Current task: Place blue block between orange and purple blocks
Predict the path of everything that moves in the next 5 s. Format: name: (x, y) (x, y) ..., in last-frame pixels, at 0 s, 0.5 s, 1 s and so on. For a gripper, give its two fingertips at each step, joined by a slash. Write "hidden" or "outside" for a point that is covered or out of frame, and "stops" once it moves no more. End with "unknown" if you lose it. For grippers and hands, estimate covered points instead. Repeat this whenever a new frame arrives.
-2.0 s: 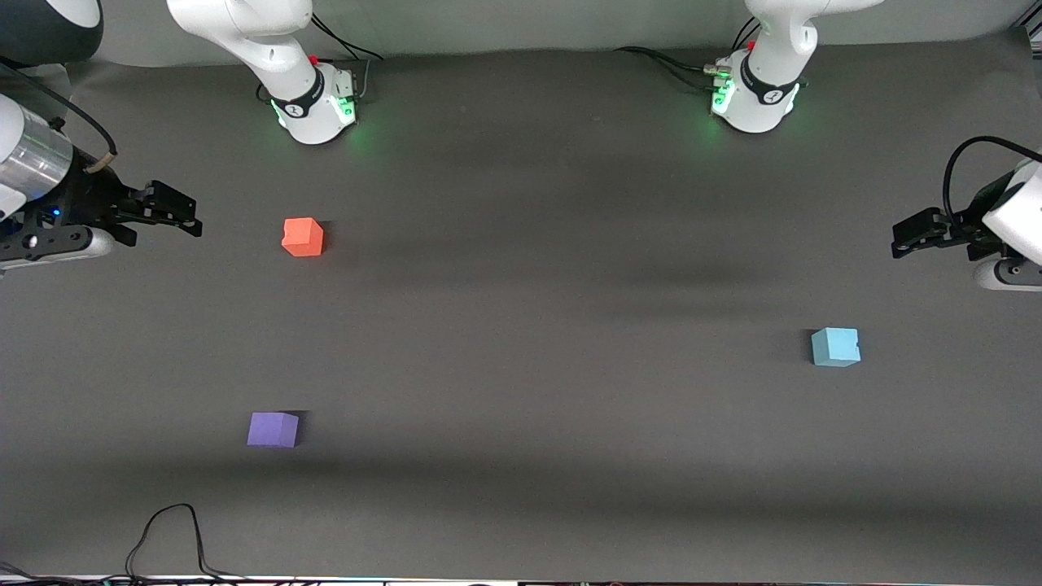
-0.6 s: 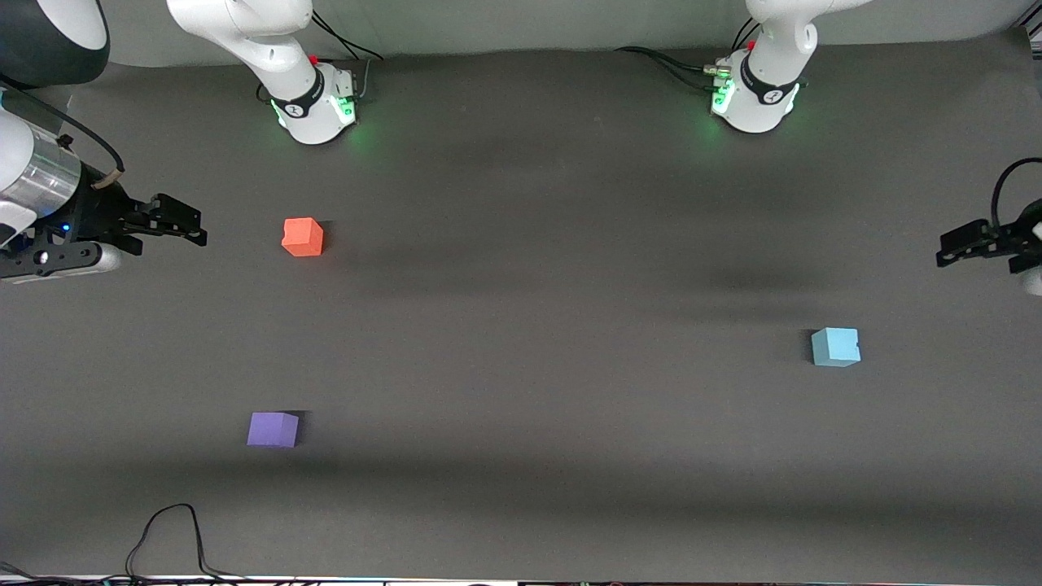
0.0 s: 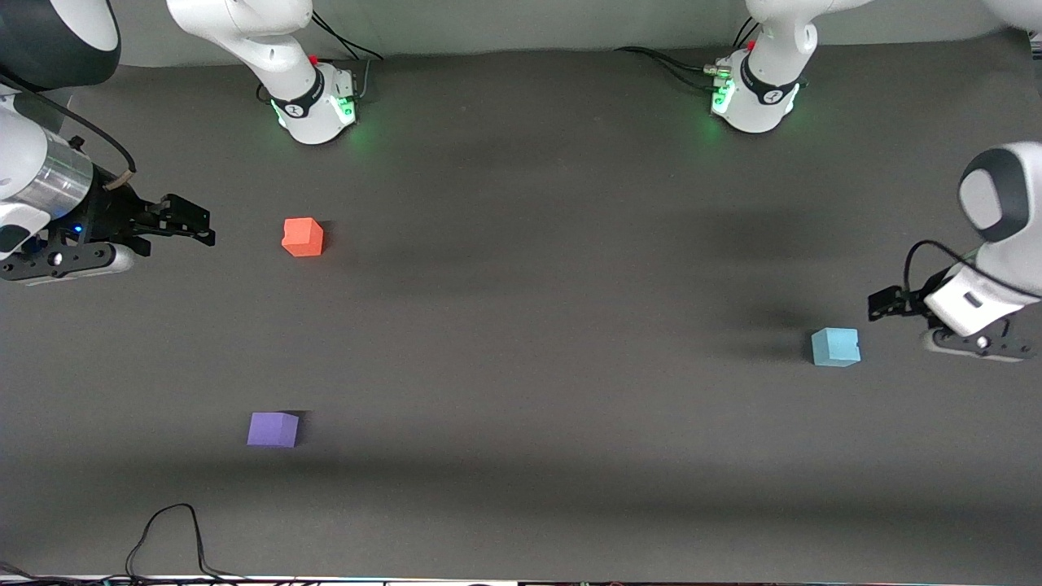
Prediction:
light blue block: (835, 347) (835, 347) (835, 347) (836, 347) (851, 342) (878, 336) (755, 313) hidden hidden hidden hidden
robot's left gripper: (874, 316)/(929, 323) (836, 347)/(884, 355) (819, 354)/(865, 362) (825, 357)/(852, 361) (842, 353)/(864, 357) (880, 351)/(906, 355) (741, 332)/(769, 330) (576, 311)/(601, 307) (497, 307)/(519, 306) (488, 304)/(512, 304) (495, 321)/(542, 315)
robot's right gripper: (153, 250)/(212, 240) (154, 250)/(213, 240) (152, 250)/(211, 241) (151, 250)/(210, 241) (152, 251)/(211, 242) (154, 253)/(212, 244) (154, 254)/(212, 245) (153, 254)/(212, 245) (158, 257)/(215, 248) (183, 275)/(239, 265) (186, 275)/(243, 264)

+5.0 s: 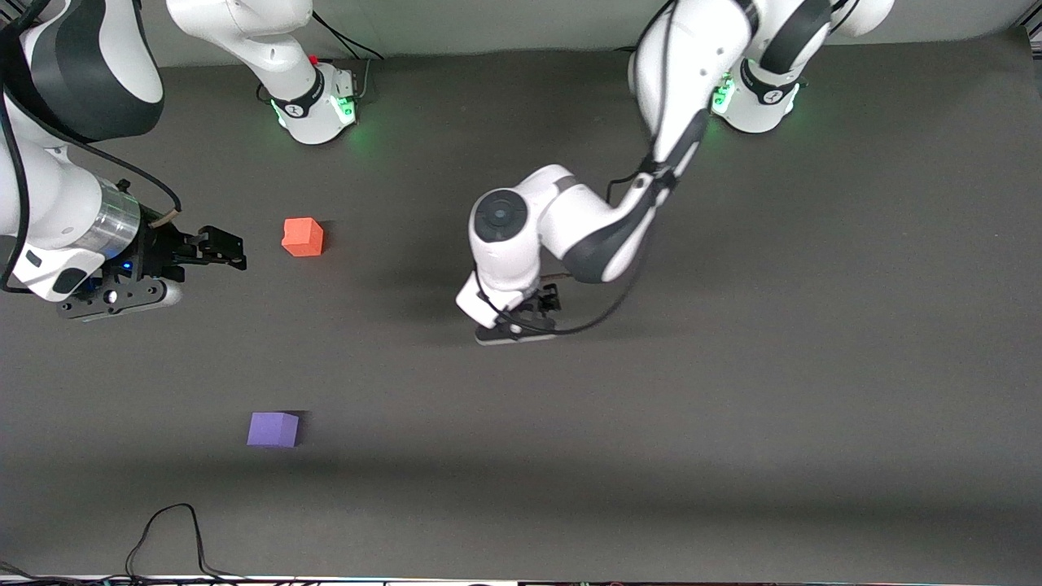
light blue block: hidden (500, 295) (500, 295) (500, 295) (500, 295) (500, 295) (500, 295) (500, 295) (497, 298) (474, 302) (391, 283)
robot's left gripper: (494, 319)/(540, 314) (634, 336)/(691, 327) (847, 324)/(907, 317) (908, 298)/(976, 297) (900, 281)/(969, 281) (889, 265)/(959, 266) stops
robot's right gripper: (186, 275)/(243, 264) (243, 281)/(300, 266) (379, 295)/(432, 282) (428, 281)/(479, 272) (464, 285)/(510, 279) (485, 281)/(527, 276) (475, 297)/(516, 292) (476, 302)/(515, 298) (482, 306)/(508, 303) (462, 309)/(491, 307) (386, 269)/(423, 265)

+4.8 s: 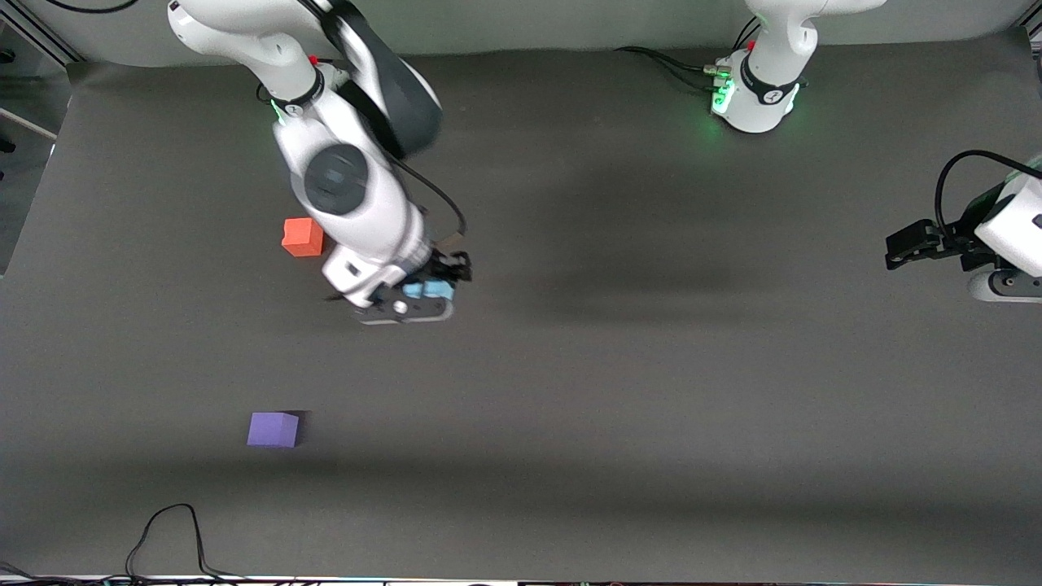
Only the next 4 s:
light blue block: (428, 285) (313, 278) (233, 282) (240, 306) (266, 321) (279, 327) (291, 332) stops
robot's right gripper: (417, 283)/(451, 281) (315, 266)/(352, 258) (202, 283)/(234, 271) (243, 302)/(269, 294) (267, 325)/(293, 318) (274, 329)/(307, 322) (268, 328)/(308, 315) (224, 298)/(268, 277) (147, 239)/(200, 213)

